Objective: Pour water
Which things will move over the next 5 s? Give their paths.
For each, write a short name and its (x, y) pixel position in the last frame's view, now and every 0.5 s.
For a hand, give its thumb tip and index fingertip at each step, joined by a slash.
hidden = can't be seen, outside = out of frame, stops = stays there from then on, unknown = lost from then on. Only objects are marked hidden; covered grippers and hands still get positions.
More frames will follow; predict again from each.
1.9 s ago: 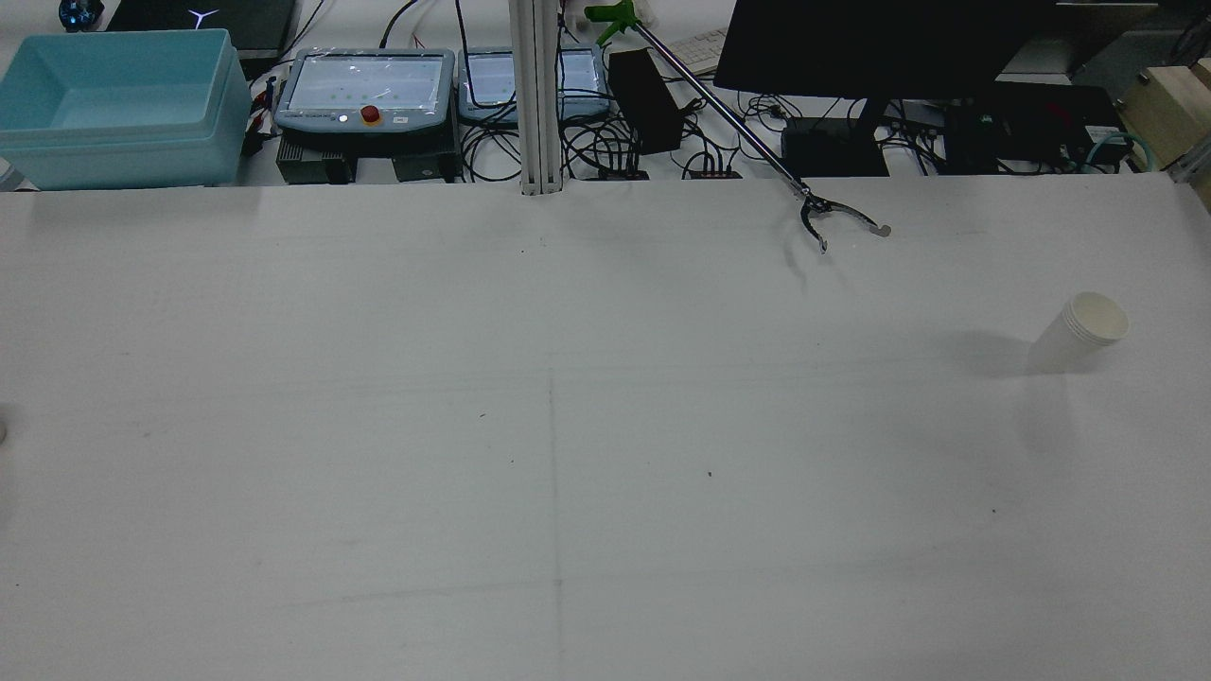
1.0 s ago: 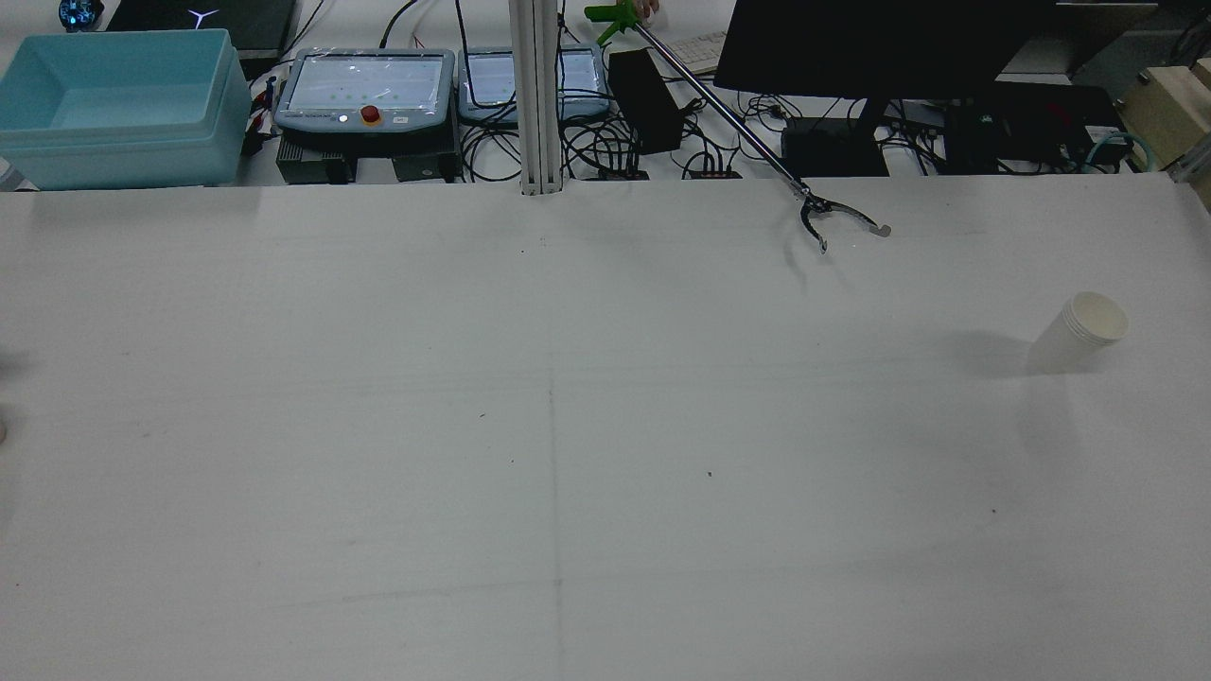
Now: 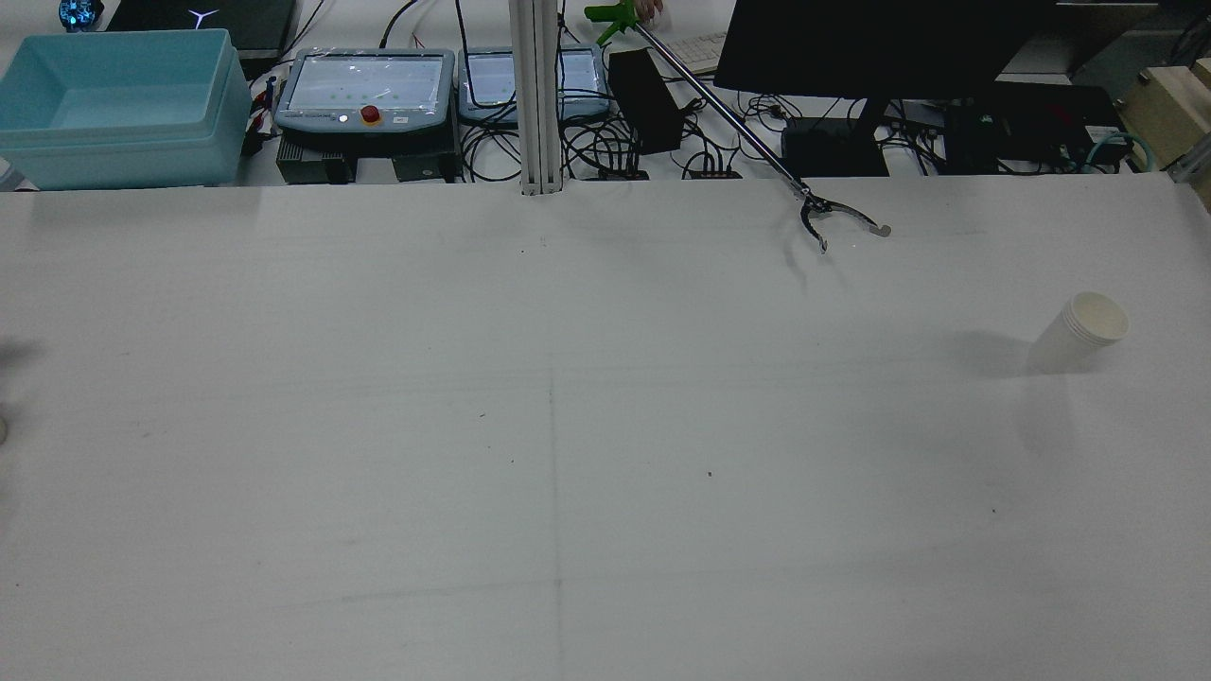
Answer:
single white paper cup: (0, 429) (2, 431) (2, 431) (2, 431) (2, 430) (1, 420) (0, 408) (0, 395) (0, 386) (0, 379) (0, 375)
left robot hand: outside outside outside outside outside outside outside (0, 395)/(17, 307) (0, 388)/(23, 298) (0, 381)/(28, 290) (0, 377)/(30, 286)
right robot hand: outside outside outside outside outside outside outside (1180, 331)/(1155, 249) (1166, 356)/(1139, 271) (1128, 354)/(1115, 272) (1110, 369)/(1102, 283)

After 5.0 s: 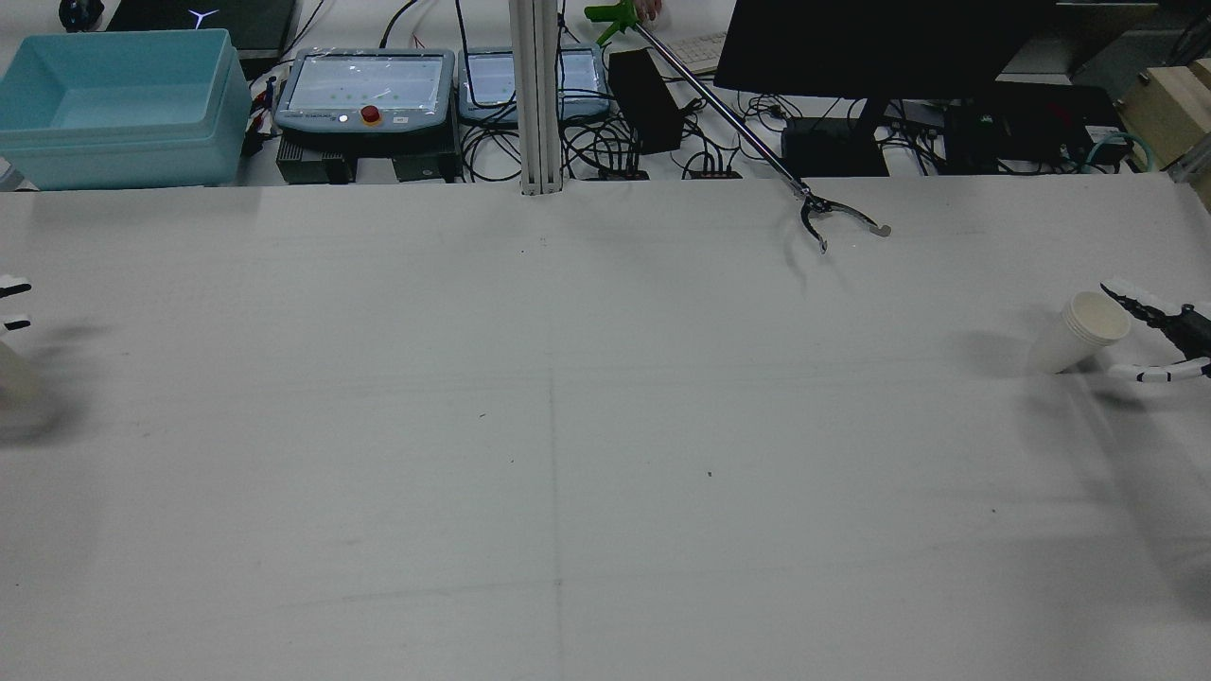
stack of white paper cups: (1077, 333) (1076, 333) (1059, 328) (1023, 341) (1058, 335) (1068, 281) (1080, 183) (932, 86) (854, 33) (874, 4) hidden
single white paper cup: (0, 375) (0, 363) (0, 362) (0, 360) (0, 361) (1, 356) (8, 331) (56, 317) (163, 320) (292, 333) (368, 329)
left robot hand: (0, 376)/(30, 286) (0, 371)/(34, 278) (0, 369)/(34, 276) (0, 366)/(31, 271) (0, 367)/(27, 272) (1, 364)/(32, 268) (4, 348)/(51, 246) (68, 340)/(94, 277) (180, 344)/(204, 289) (311, 369)/(338, 310) (391, 382)/(425, 315)
right robot hand: (1109, 371)/(1101, 284) (1090, 372)/(1082, 288) (1043, 364)/(1028, 292) (1023, 375)/(1022, 306) (1044, 368)/(1048, 301) (1057, 317)/(1073, 245) (1060, 227)/(1109, 155) (907, 145)/(976, 64) (818, 88)/(911, 24) (832, 24)/(919, 0) (802, 38)/(881, 16)

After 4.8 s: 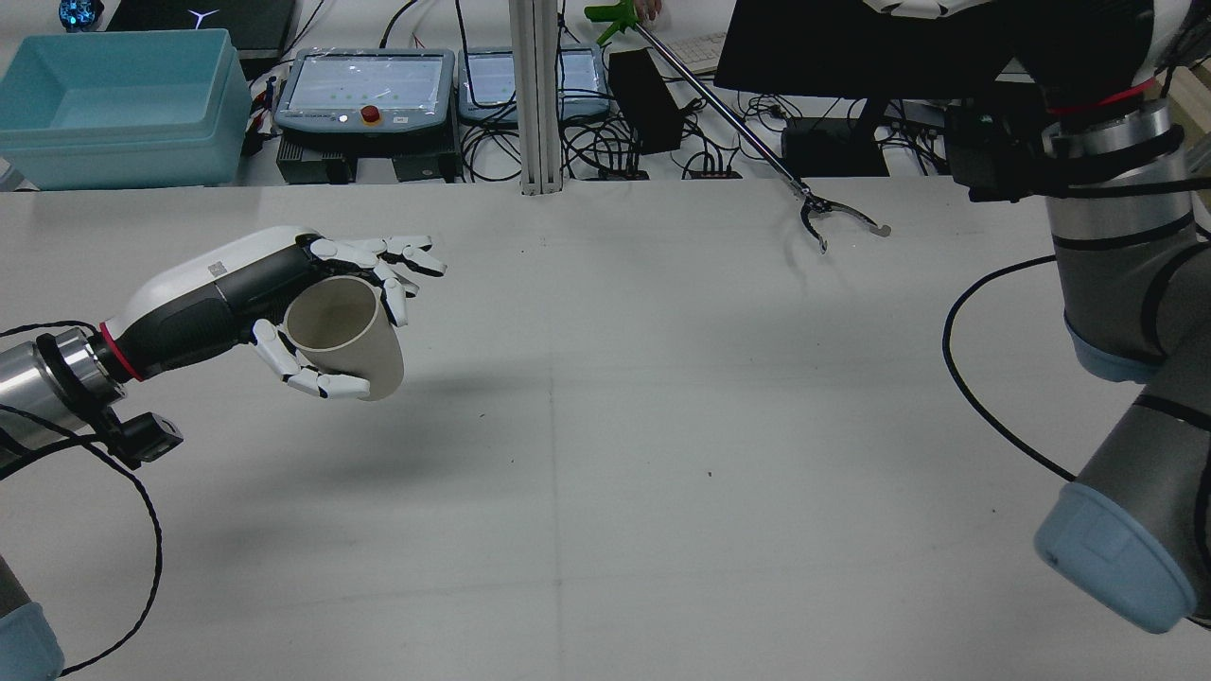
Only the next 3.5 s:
stack of white paper cups: hidden hidden (578, 124) (509, 212) (735, 127) (992, 71) (1012, 71) (776, 132)
single white paper cup: (346, 337) (400, 318) (454, 299) (495, 274) (433, 270) (148, 279) (0, 284) hidden
left robot hand: (369, 388)/(401, 322) (424, 373)/(460, 305) (479, 356)/(519, 286) (525, 324)/(561, 254) (457, 324)/(490, 256) (156, 300)/(170, 240) (0, 288)/(4, 231) outside
right robot hand: (865, 0)/(950, 0) (709, 95)/(776, 40) (557, 192)/(606, 87) (482, 295)/(515, 177) (704, 194)/(774, 86) (957, 131)/(1055, 36) (1109, 105)/(1199, 26) (1154, 119)/(1194, 59)

